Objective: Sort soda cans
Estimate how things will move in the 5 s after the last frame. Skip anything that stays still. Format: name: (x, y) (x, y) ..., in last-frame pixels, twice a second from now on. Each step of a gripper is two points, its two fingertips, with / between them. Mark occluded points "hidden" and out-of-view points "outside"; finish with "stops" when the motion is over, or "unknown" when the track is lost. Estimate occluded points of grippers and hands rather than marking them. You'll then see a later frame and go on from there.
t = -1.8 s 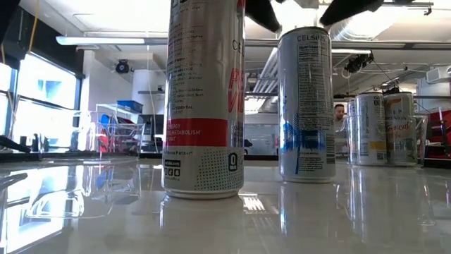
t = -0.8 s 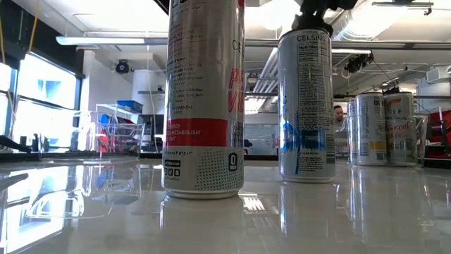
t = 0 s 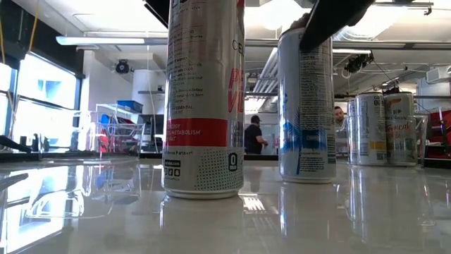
silver Celsius can with blue band: (307, 105) (392, 46) (443, 11) hidden hidden hidden hidden hidden hidden hidden hidden
robot's left gripper: (184, 39)/(190, 41) (184, 38)/(190, 41) (185, 36)/(193, 39) (193, 32)/(201, 34) (193, 33)/(202, 34) (189, 35)/(195, 36) (137, 12)/outside outside outside outside outside
robot's right gripper: (300, 53)/(287, 71) outside/(348, 1) outside outside outside outside outside outside outside outside outside

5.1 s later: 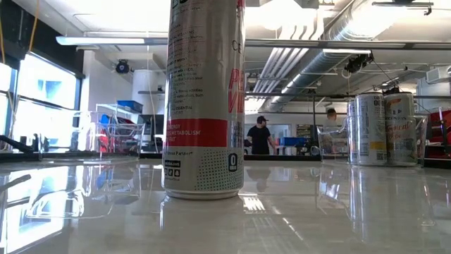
silver Celsius can with blue band: hidden hidden hidden (32, 48) (132, 82) (225, 106) (266, 109) (277, 107) (274, 107) (273, 107) (333, 48)
robot's left gripper: outside outside outside (16, 26)/(5, 10) (148, 71)/(143, 60) (238, 88)/(235, 85) (263, 89)/(261, 78) (261, 90)/(260, 77) (213, 84)/(204, 80) (189, 74)/(187, 69) (182, 74)/(194, 73)
robot's right gripper: outside outside outside outside outside outside outside outside/(326, 16) (279, 25)/(281, 45) (251, 60)/(265, 72) (304, 14)/(310, 23)

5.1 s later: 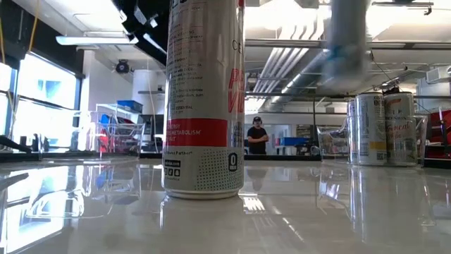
silver Celsius can with blue band: (347, 34) hidden hidden hidden hidden (444, 92) stops
clear plastic bin: hidden hidden hidden (444, 99) (443, 99) (435, 106) stops
robot's left gripper: (182, 72)/(197, 72) (187, 72)/(202, 73) (193, 73)/(209, 72) (210, 71)/(226, 67) (211, 71)/(228, 66) (212, 71)/(229, 65) (213, 71)/(230, 64) (212, 18)/(222, 1) (206, 46)/(215, 33) (196, 94)/(208, 91) (204, 113)/(216, 111)
robot's right gripper: outside/(338, 5) outside outside outside outside outside outside outside outside outside outside/(293, 3)

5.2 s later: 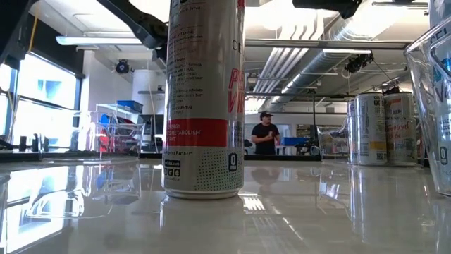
silver can with green palm tree: hidden hidden hidden hidden hidden (95, 60) (80, 88) (69, 110) (66, 120) (66, 123) (68, 123)
robot's left gripper: (203, 111)/(216, 109) (201, 103)/(212, 100) (202, 118)/(213, 117) (206, 112)/(214, 110) (173, 56)/(182, 52) (90, 41)/(102, 40) (78, 70)/(92, 72) (76, 92)/(91, 94) (72, 98)/(89, 99) (73, 95)/(90, 96) (141, 41)/(148, 27)

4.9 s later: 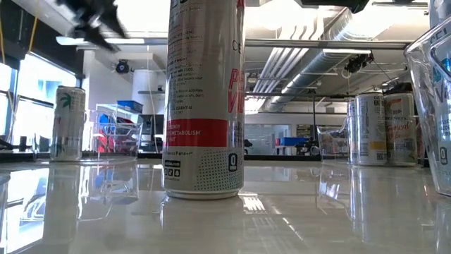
silver can with green palm tree: (68, 123) (68, 123) (68, 123) (68, 123) (68, 123) (68, 123) (67, 123) (58, 123) (53, 123) stops
silver can with red band: hidden hidden hidden hidden hidden hidden (108, 93) (94, 108) (87, 118) (88, 121) (88, 123)
robot's left gripper: (120, 52)/(131, 42) (197, 39)/(194, 25) (227, 66)/(218, 57) (229, 93)/(228, 89) (231, 95)/(234, 88) (169, 52)/(177, 49) (116, 77)/(126, 76) (98, 94)/(111, 94) (96, 96)/(110, 96) (95, 98)/(109, 97) (89, 102)/(103, 101)
robot's right gripper: outside/(301, 0) outside/(302, 1) outside/(302, 3) outside/(302, 4) outside/(303, 6) outside/(304, 9) stops

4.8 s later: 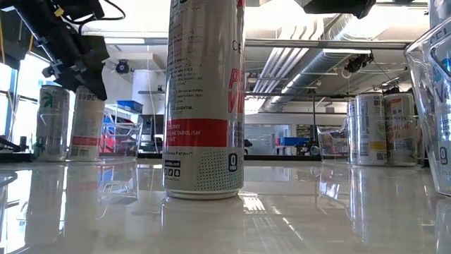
robot's left gripper: (92, 100)/(106, 100) (94, 94)/(109, 91) (119, 51)/(129, 42) outside (116, 2)/outside outside outside outside outside outside outside

